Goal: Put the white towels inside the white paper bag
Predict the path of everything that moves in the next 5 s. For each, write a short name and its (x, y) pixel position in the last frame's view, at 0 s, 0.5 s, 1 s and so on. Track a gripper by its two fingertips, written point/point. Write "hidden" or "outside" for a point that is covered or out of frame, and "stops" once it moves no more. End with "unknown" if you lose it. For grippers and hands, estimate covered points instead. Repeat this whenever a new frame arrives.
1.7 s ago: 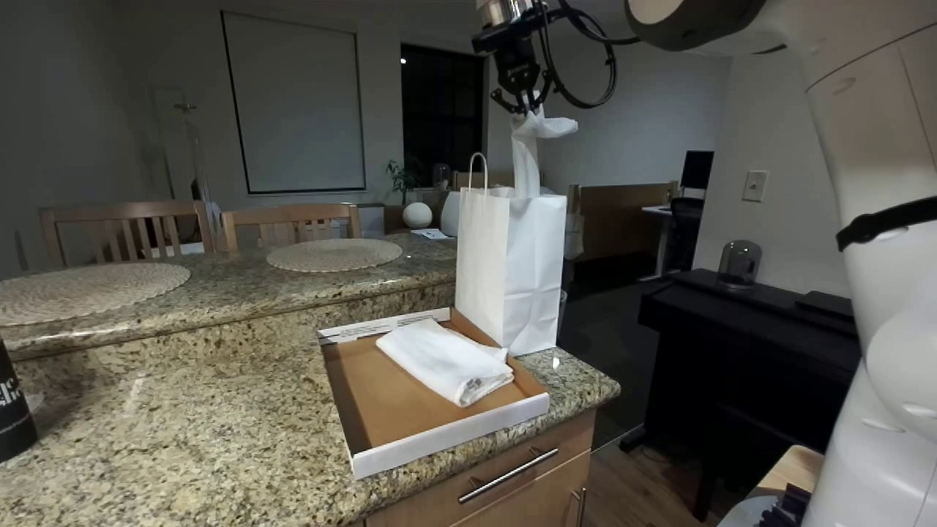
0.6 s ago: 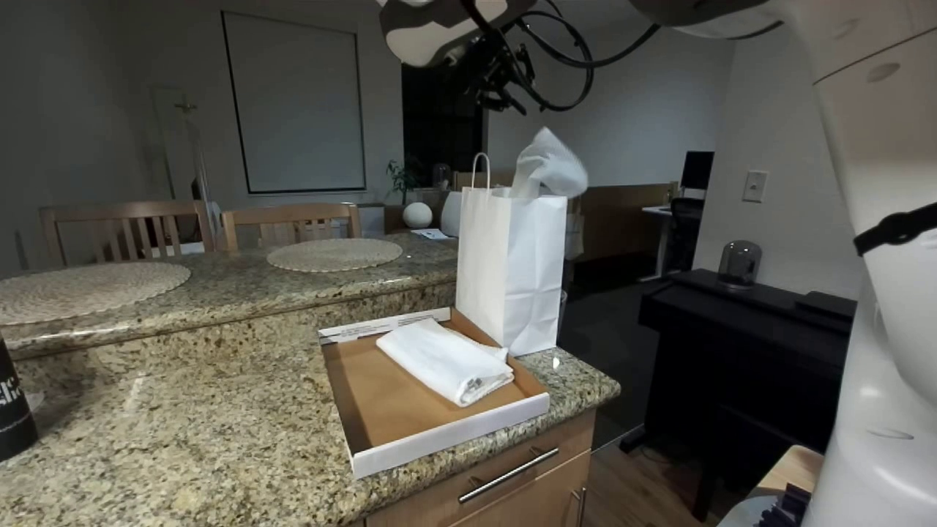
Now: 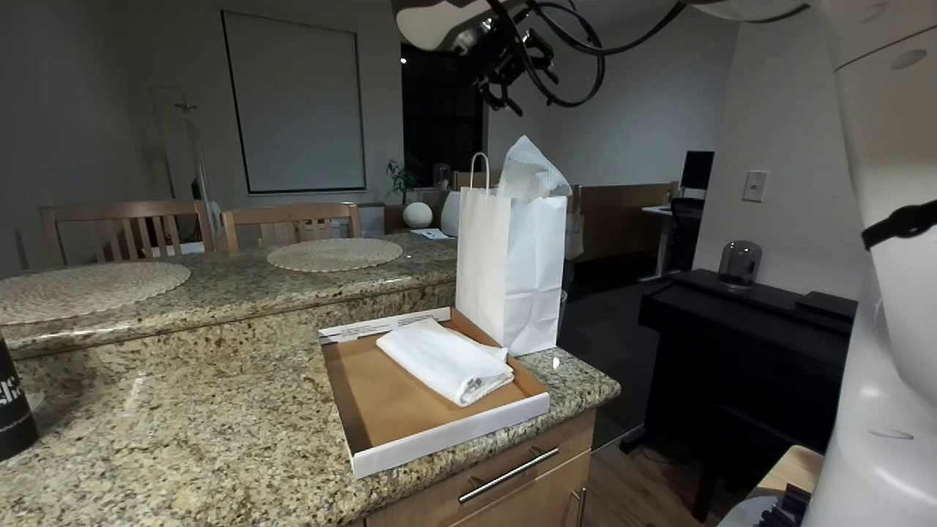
gripper: (556, 83)/(524, 111) (580, 115)/(541, 133) (608, 149)/(570, 157) (601, 194)/(567, 195) (583, 208)/(554, 206) (558, 179)/(529, 171) (547, 166)/(518, 155) (524, 136)/(512, 130) (489, 97)/(486, 96) (549, 112)/(530, 100) (589, 151)/(562, 135)

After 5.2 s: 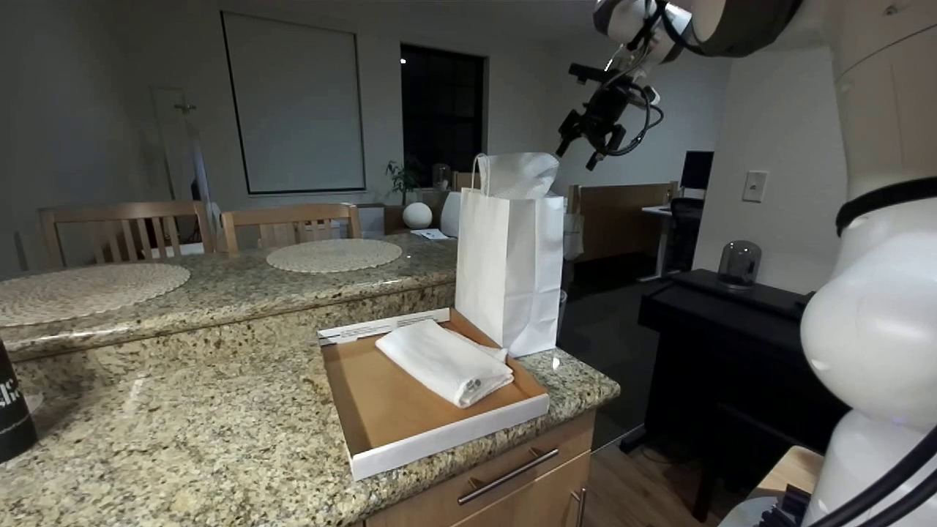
white towel: (518, 184) (518, 186) (513, 187) (513, 187) (518, 186) (518, 186) (516, 188) (532, 192) stops
gripper: (587, 170)/(560, 158) (591, 184)/(559, 185) (576, 168)/(541, 168) (554, 148)/(522, 140) (597, 168)/(568, 167) (614, 184)/(579, 195) (589, 173)/(556, 179) (567, 140)/(537, 135) (588, 154)/(557, 152) (603, 188)/(572, 196) (598, 191)/(565, 203)

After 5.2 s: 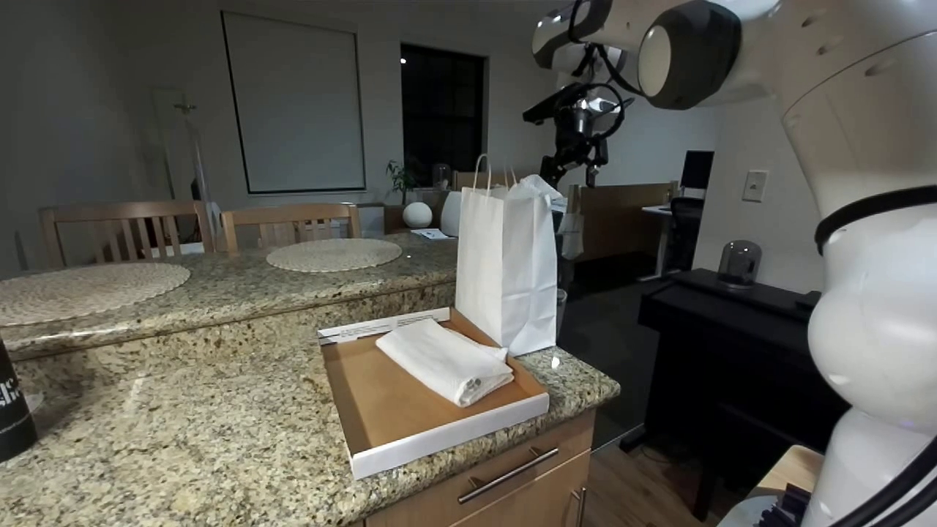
gripper: (589, 188)/(555, 200) (588, 163)/(546, 170) (576, 109)/(531, 107) (524, 65)/(477, 56) (462, 69)/(410, 64) (448, 125)/(395, 122) (461, 182)/(409, 187) (461, 182)/(408, 187) (442, 220)/(393, 231) (431, 281)/(386, 294) (428, 303)/(385, 319)

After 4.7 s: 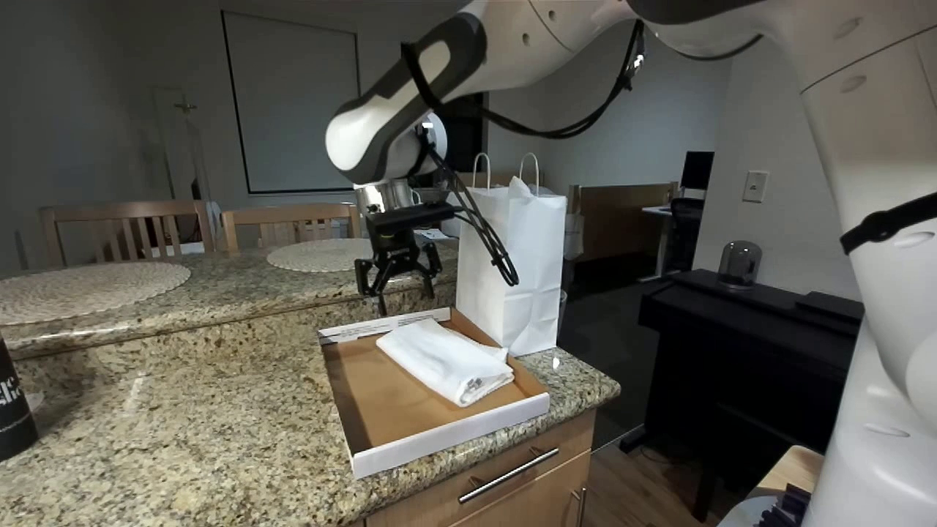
folded white towel: (445, 360) (445, 360) (446, 361) (447, 362) (448, 363) (449, 364) (448, 363) (442, 328) (434, 294) (429, 266) (451, 188)
gripper: (430, 299)/(386, 314) (428, 310)/(385, 327) (441, 349)/(401, 369) (460, 350)/(424, 371) (456, 357)/(421, 377) (448, 368)/(429, 377) (439, 371)/(436, 372) (441, 325)/(438, 325) (446, 286)/(443, 285) (443, 258)/(440, 258) (458, 188)/(456, 187)

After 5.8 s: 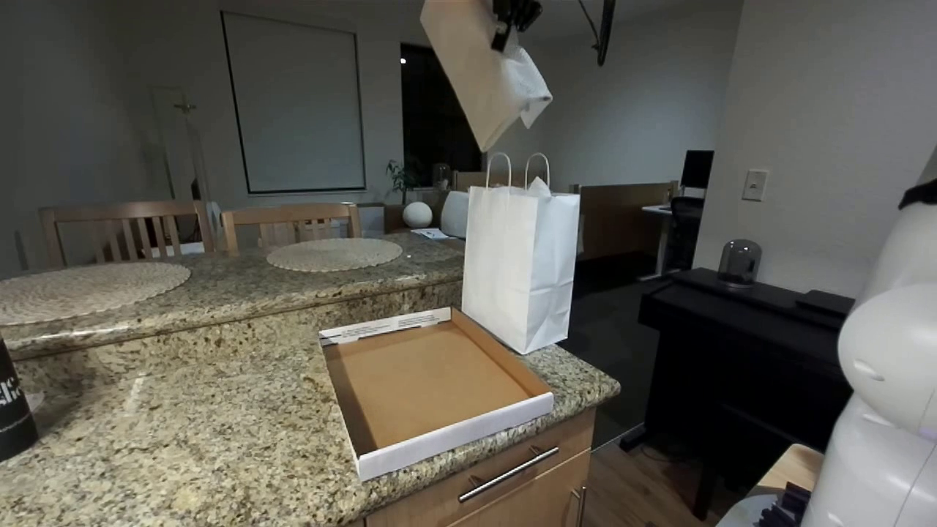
folded white towel: (486, 64) (492, 89) (498, 114) (497, 134) (495, 153) (491, 153) (490, 153) (489, 153) (495, 162) (502, 180) (506, 199)
gripper: (501, 54)/(499, 52) (518, 70)/(515, 68) (508, 112)/(505, 110) (515, 140)/(513, 139) (511, 162)/(509, 162) (507, 159)/(506, 159) (513, 152)/(512, 152) (515, 168)/(514, 168) (520, 172)/(519, 171) (529, 194)/(528, 194) (535, 208)/(532, 208)

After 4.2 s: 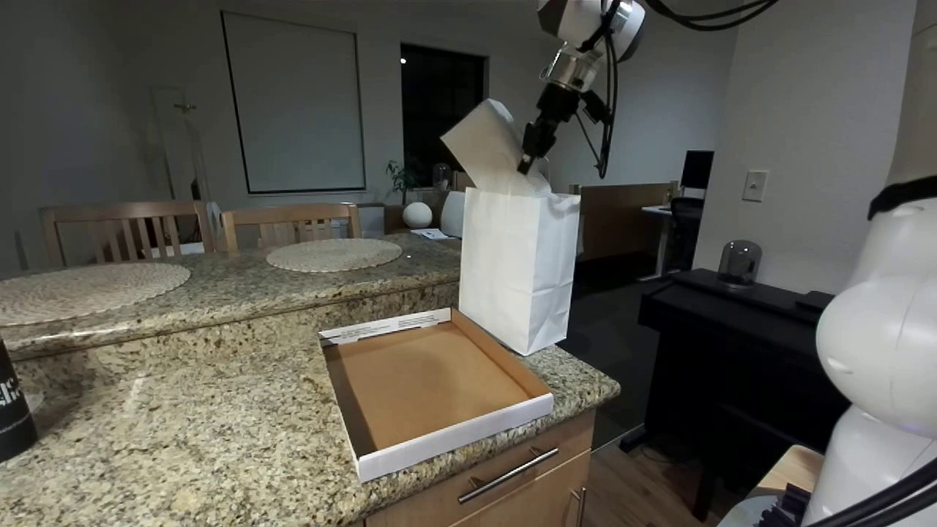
folded white towel: (498, 164) (505, 190) (506, 205) (507, 206) (507, 206) (507, 206) (508, 214) (511, 227) stops
gripper: (524, 175)/(522, 175) (531, 203)/(530, 203) (538, 207)/(533, 206) (547, 185)/(536, 183) (521, 148)/(506, 138) (498, 133)/(474, 118) (512, 170)/(484, 162) (528, 207)/(508, 204) (526, 216)/(518, 216) (535, 187)/(519, 187) (557, 135)/(535, 132)

